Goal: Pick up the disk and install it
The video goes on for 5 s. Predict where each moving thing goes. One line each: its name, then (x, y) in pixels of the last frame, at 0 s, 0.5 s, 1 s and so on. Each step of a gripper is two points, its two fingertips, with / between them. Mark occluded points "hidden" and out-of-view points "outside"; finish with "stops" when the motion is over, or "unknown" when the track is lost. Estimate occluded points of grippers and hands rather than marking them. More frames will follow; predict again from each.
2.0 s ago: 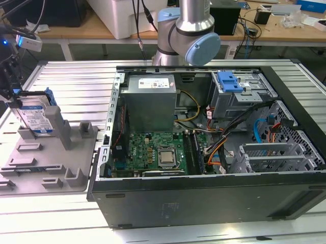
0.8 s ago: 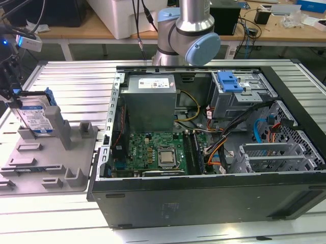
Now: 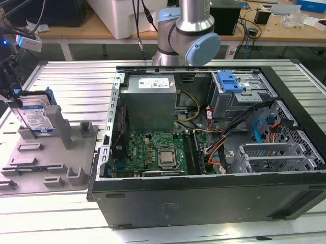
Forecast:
hard disk in blue caddy: (37, 113) (37, 113) (37, 113) (36, 113) (36, 112) (35, 112) (34, 111) (34, 110) (33, 109) (32, 108) (31, 107)
gripper: (20, 102)/(15, 110) (20, 102)/(15, 110) (20, 102)/(15, 110) (19, 102)/(15, 110) (19, 102)/(14, 109) (18, 101)/(13, 108) (17, 100)/(12, 107) (16, 99)/(12, 106) (15, 97)/(10, 104) (14, 96)/(9, 103) (13, 95)/(8, 102)

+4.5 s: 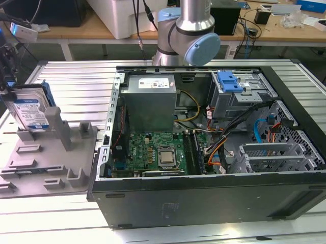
hard disk in blue caddy: (32, 108) (31, 107) (30, 106) (29, 105) (28, 104) (28, 103) (27, 102) (26, 100) (25, 99) (24, 96) (23, 93)
gripper: (14, 96)/(9, 103) (13, 95)/(8, 102) (12, 94)/(7, 101) (11, 92)/(6, 99) (10, 91)/(5, 98) (9, 90)/(4, 97) (9, 89)/(3, 96) (8, 87)/(2, 94) (7, 85)/(1, 92) (6, 82)/(0, 88) (5, 79)/outside

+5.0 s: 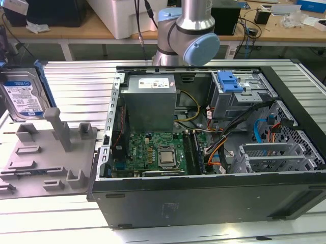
hard disk in blue caddy: (23, 93) (22, 89) (21, 84) (19, 80) (17, 75) (16, 69) (14, 64) (12, 59) (12, 56) stops
gripper: (5, 79)/outside (3, 76)/outside (1, 72)/outside outside outside outside outside outside outside stops

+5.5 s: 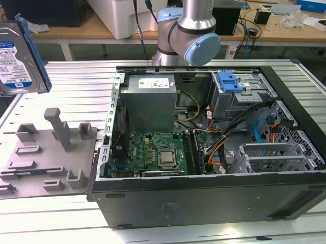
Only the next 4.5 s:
hard disk in blue caddy: (10, 57) (12, 57) (15, 57) (19, 57) (23, 57) (25, 57) (29, 57) (33, 58) (35, 58) (37, 58)
gripper: outside outside outside outside outside outside (1, 40)/outside (5, 40)/outside (7, 40)/(1, 46) (8, 40)/(2, 47)

